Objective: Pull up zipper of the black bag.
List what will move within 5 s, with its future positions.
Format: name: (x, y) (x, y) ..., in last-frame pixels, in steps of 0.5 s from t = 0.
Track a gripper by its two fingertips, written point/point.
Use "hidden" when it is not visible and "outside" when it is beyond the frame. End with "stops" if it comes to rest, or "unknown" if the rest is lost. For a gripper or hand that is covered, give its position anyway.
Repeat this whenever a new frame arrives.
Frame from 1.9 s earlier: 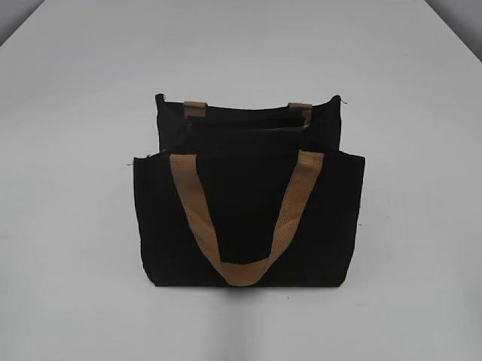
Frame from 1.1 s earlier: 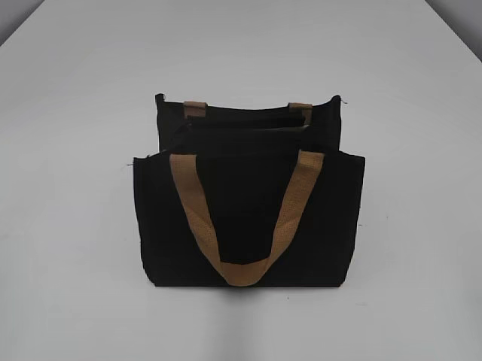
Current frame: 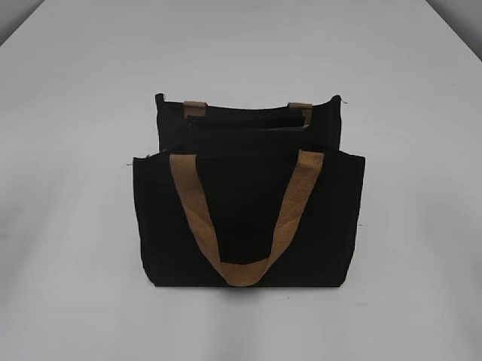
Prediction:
black bag with tan handles: (248, 196) (248, 196) (248, 196) (248, 196) (248, 196) (249, 196) (253, 198) (257, 199) stops
metal zipper pull with ring: hidden hidden hidden hidden hidden hidden hidden hidden hidden (136, 152) (146, 144)
robot's left gripper: outside (100, 159)/(125, 174) (82, 169)/(109, 169) (57, 198)/(85, 192) (116, 171)/(142, 178) (126, 187)/(147, 200) (138, 195)/(157, 210) (169, 186)/(187, 204) (175, 202)/(176, 204) (133, 189)/(134, 190) (99, 151)/(101, 152)
robot's right gripper: outside (480, 113)/outside (433, 127)/(468, 106) (432, 126)/(467, 105) (432, 126)/(467, 105) (434, 136)/(469, 115) (434, 137)/(469, 116) (434, 137)/(468, 116) (434, 137)/(468, 116) (423, 135)/(456, 112) (250, 184)/(267, 150)

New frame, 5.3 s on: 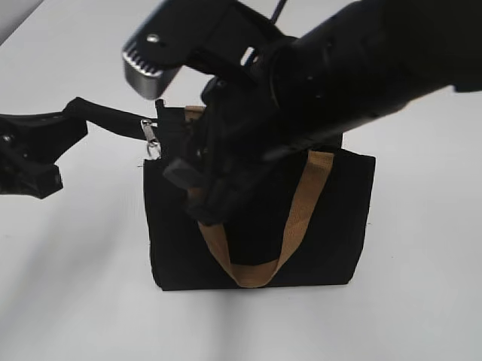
black bag with tan handles: (258, 198) (235, 204) stops
metal zipper pull with ring: (151, 139) (127, 129) (125, 131) (130, 130) (160, 124) (236, 124) (308, 126) (310, 129) (299, 133) (293, 135) (293, 135)
robot's left gripper: (80, 125)/(82, 126) (53, 88)/(55, 89) (53, 85)/(55, 86) (53, 87)/(55, 88) (46, 117)/(48, 118) (41, 144)/(43, 144) (39, 162)/(41, 163) (27, 181)/(35, 182) outside outside outside
robot's right gripper: (182, 170)/(200, 138) (135, 137)/(156, 110) (138, 149)/(152, 132) (145, 140)/(145, 140) (188, 120)/(188, 120) (263, 128)/(263, 128) (352, 122)/(352, 122) (386, 133)/(399, 128) outside outside outside

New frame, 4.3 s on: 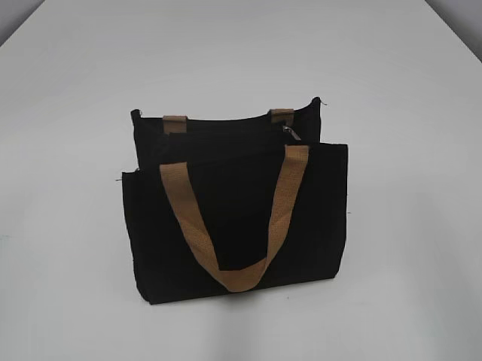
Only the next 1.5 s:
robot's right gripper: outside/(347, 134) outside stops

